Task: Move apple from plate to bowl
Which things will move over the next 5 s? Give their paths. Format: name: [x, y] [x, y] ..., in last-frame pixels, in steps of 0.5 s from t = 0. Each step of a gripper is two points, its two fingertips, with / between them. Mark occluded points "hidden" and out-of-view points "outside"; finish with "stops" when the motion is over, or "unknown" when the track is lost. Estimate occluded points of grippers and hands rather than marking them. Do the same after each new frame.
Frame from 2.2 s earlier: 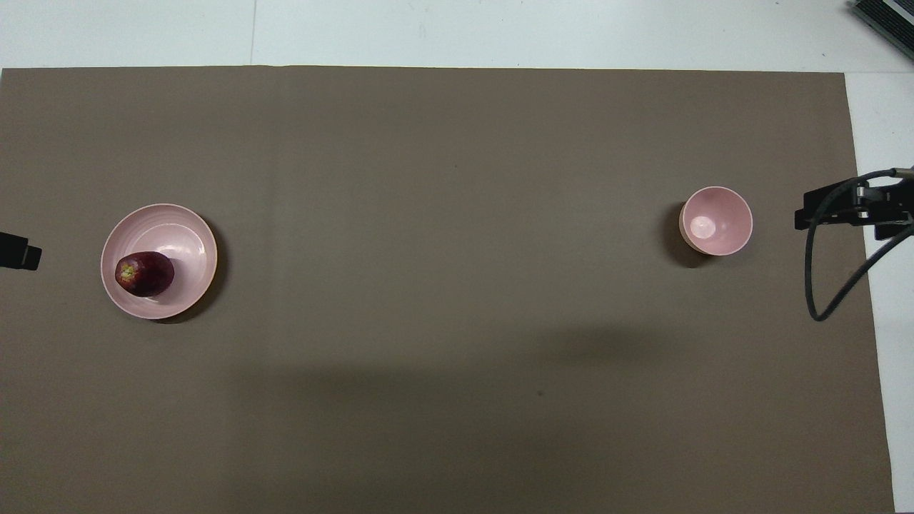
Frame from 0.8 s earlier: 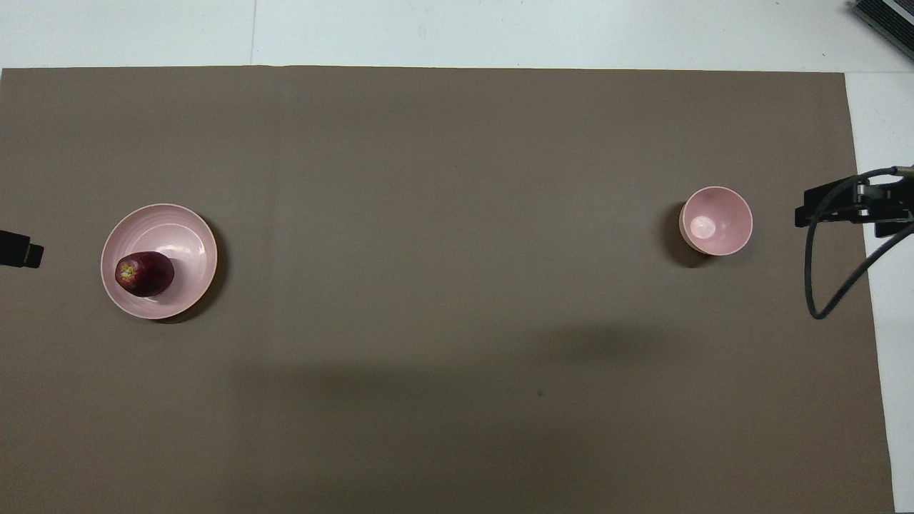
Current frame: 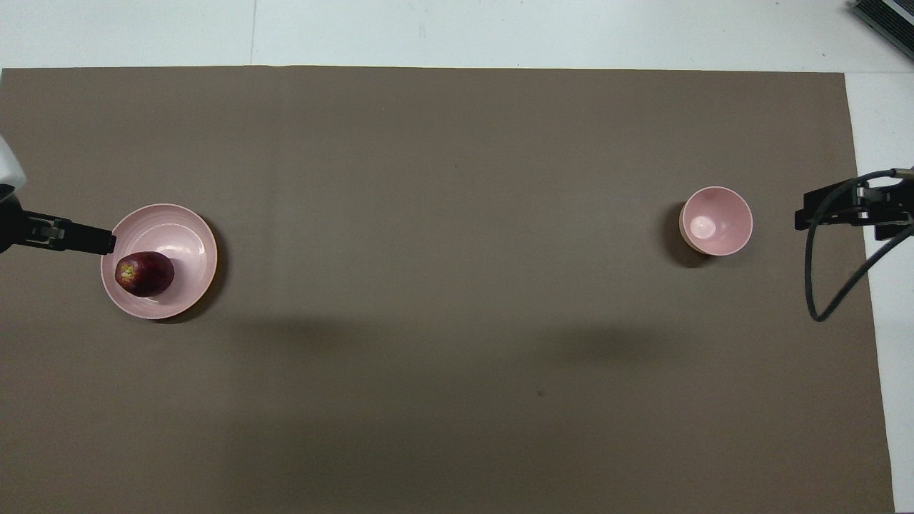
dark red apple: [144, 273] [144, 273] [144, 273] [144, 273] [143, 272] [141, 267] [147, 256] [199, 258] [255, 264] [298, 260] [313, 254]
robot's left gripper: [105, 242]/[32, 229] [128, 255]/[66, 243] [159, 268]/[104, 259] [164, 270]/[111, 264] [159, 270]/[119, 265] [159, 265]/[118, 259] [147, 253]/[103, 245] [203, 251]/[163, 246] [263, 256]/[235, 257] [304, 249]/[283, 255] [316, 239]/[301, 247]

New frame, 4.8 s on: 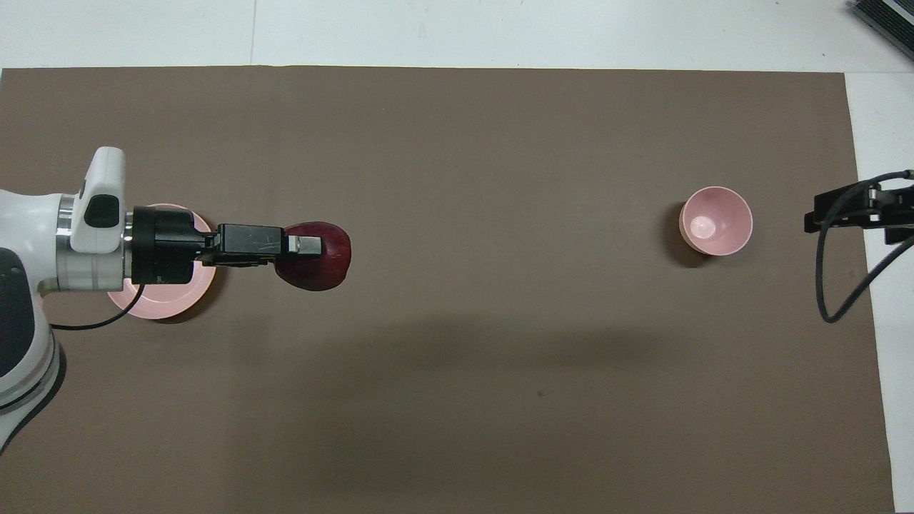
dark red apple: [311, 256] [314, 252] [316, 251] [323, 254] [335, 254] [347, 247] [358, 237] [367, 240] [370, 244] [379, 252] [383, 256]
robot's left gripper: [316, 244]/[299, 251] [316, 238]/[301, 247] [318, 238]/[303, 247] [326, 242]/[310, 250] [338, 242]/[321, 249] [353, 234]/[333, 242] [367, 225]/[345, 234] [374, 227]/[352, 238] [375, 230]/[353, 242] [380, 235]/[358, 248] [392, 241]/[368, 254]
robot's right gripper: [887, 235]/[810, 224] [830, 256]/[760, 238] [699, 300]/[648, 261] [588, 302]/[557, 247] [521, 297]/[504, 229] [456, 295]/[448, 225] [414, 303]/[411, 232] [404, 304]/[403, 233] [406, 298]/[407, 227] [405, 289]/[408, 217] [393, 289]/[397, 219]

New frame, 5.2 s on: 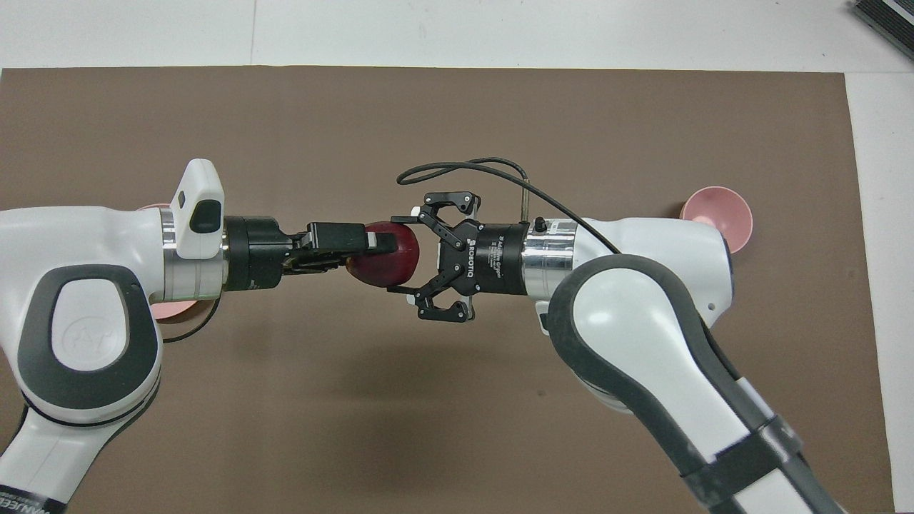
dark red apple: [381, 254] [379, 253] [374, 249] [393, 244] [449, 226] [543, 203] [655, 202] [722, 211] [727, 219] [716, 225] [710, 226]
robot's left gripper: [390, 239]/[366, 252] [389, 239]/[365, 253] [400, 243]/[368, 262] [390, 247]/[353, 260] [328, 244]/[278, 245] [212, 236]/[151, 226] [118, 217]/[46, 200] [46, 248]/outside [43, 245]/outside [37, 243]/outside [31, 242]/outside
robot's right gripper: [390, 285]/[394, 224] [389, 283]/[392, 224] [383, 278]/[386, 218] [392, 276]/[393, 217] [457, 254]/[454, 198] [556, 221]/[552, 167] [677, 224]/[658, 177] [746, 226]/[722, 186] [747, 234]/[724, 197] [744, 239]/[715, 196] [783, 214]/[735, 182]

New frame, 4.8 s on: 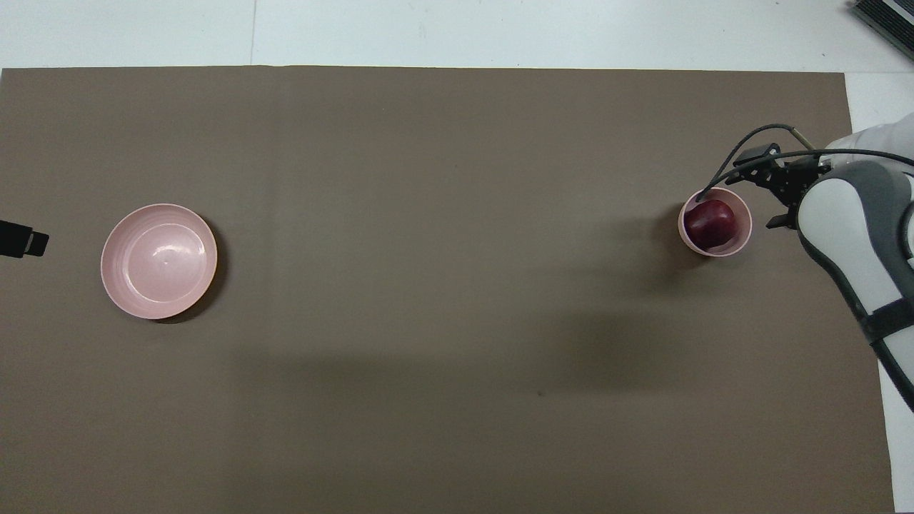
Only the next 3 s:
robot's right gripper: [769, 220]/[730, 181] [806, 201]/[746, 190] [806, 217]/[733, 218] [835, 241]/[759, 238] [836, 241]/[760, 238] [852, 244]/[772, 243] [849, 240]/[770, 239]

